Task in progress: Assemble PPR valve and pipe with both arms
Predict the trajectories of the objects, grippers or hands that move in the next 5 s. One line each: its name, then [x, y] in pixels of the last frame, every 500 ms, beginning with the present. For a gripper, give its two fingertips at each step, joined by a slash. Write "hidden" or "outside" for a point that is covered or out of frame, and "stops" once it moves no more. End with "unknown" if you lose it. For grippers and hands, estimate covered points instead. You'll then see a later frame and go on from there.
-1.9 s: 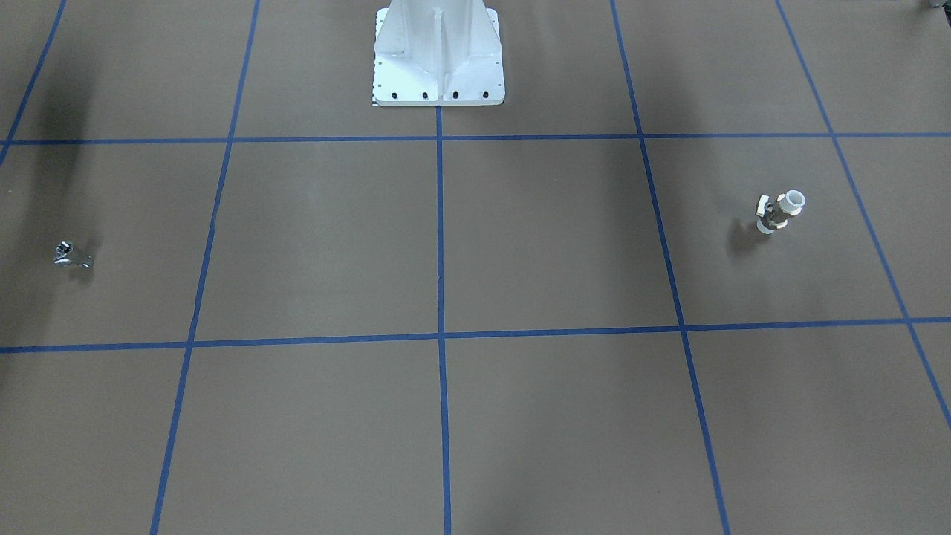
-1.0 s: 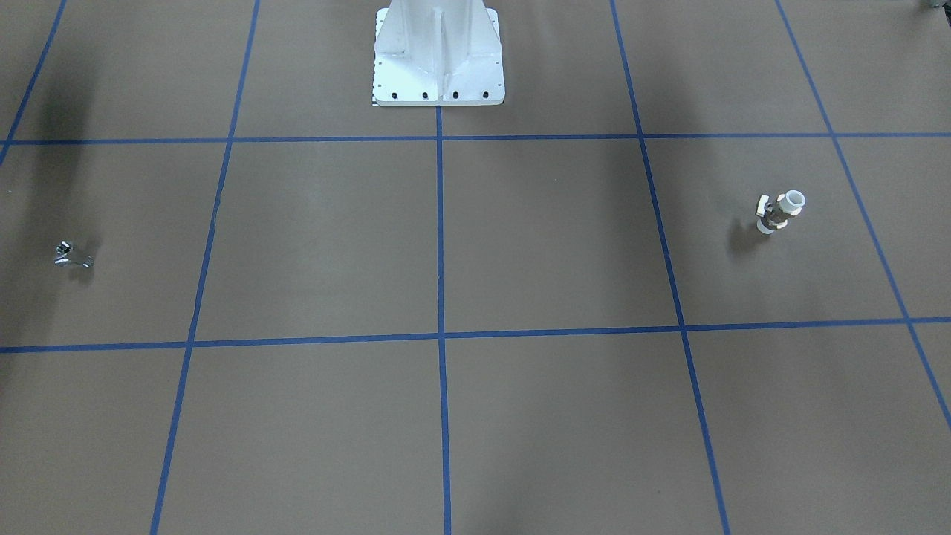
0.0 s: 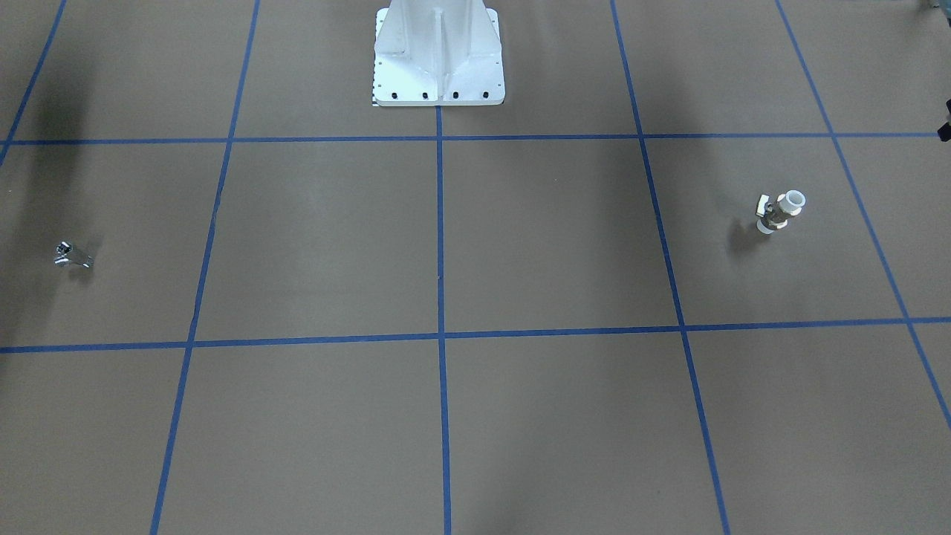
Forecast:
white PPR valve: [779, 213] [779, 213] [779, 213] [779, 213] [779, 213] [779, 213] [779, 213] [779, 213] [769, 209] [696, 220] [600, 237]
robot's left gripper: outside/[911, 149] [887, 173]/[833, 168] [847, 184]/[795, 176] [829, 195]/[778, 187] [825, 202]/[775, 194] [820, 207]/[772, 198] [815, 211]/[768, 203] [799, 211]/[776, 208] [790, 210]/[771, 206] [762, 202]/[741, 200] [651, 211]/[628, 211]

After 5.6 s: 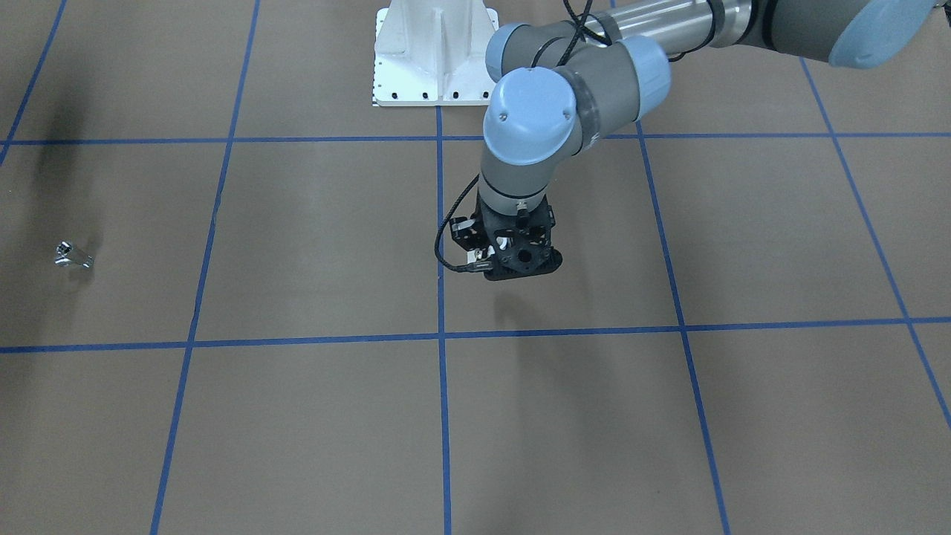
white PPR valve: [489, 256] [438, 280] stops
robot's left gripper: [507, 249]/[484, 252] [454, 276]/[432, 280] [447, 272]/[425, 276] [444, 271]/[422, 275] [446, 272]/[424, 276] [458, 265]/[412, 273] [547, 225]/[500, 227] [676, 198]/[629, 194] [708, 195]/[660, 189] stops
robot's right gripper: outside outside outside outside outside outside [23, 202]/outside [89, 229]/[30, 242] [100, 236]/[46, 250] [95, 241]/[55, 252] [84, 245]/[54, 253]

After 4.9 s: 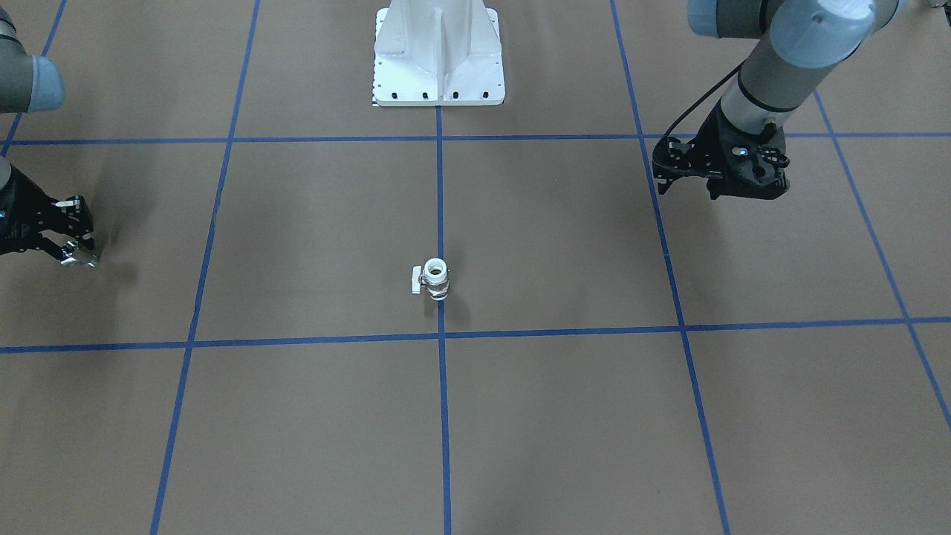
small metal pipe fitting: [76, 256] [71, 257] [138, 252] [218, 246] [297, 239] hidden hidden [432, 254] stops
robot's left gripper: [709, 196]/[662, 191] [709, 197]/[662, 191] [710, 197]/[662, 192] [740, 195]/[691, 188] [801, 188]/[743, 178] [824, 185]/[767, 177] [833, 182]/[776, 175] stops
robot's right gripper: [88, 244]/[55, 253] [73, 247]/[56, 252] [71, 248]/[54, 253] [134, 251]/[116, 255] [305, 232]/[288, 233] [401, 233]/[383, 232] [435, 242]/[418, 241] [438, 245]/[421, 244] [441, 254]/[424, 253] stops

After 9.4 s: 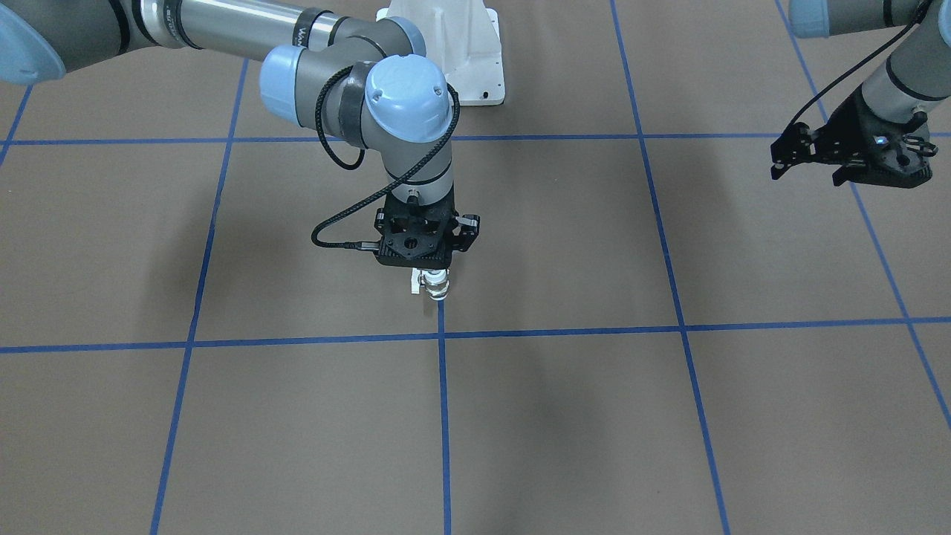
robot's left gripper: [832, 183]/[775, 176] [832, 183]/[775, 176] [833, 183]/[775, 176] [834, 184]/[777, 177] [862, 182]/[803, 175] [933, 173]/[871, 164] outside/[911, 159] outside/[915, 151] stops
robot's right gripper: [444, 258]/[415, 256] [445, 258]/[416, 256] [450, 255]/[417, 252] [378, 236]/[338, 234] [209, 220]/[142, 222] outside outside outside outside outside outside

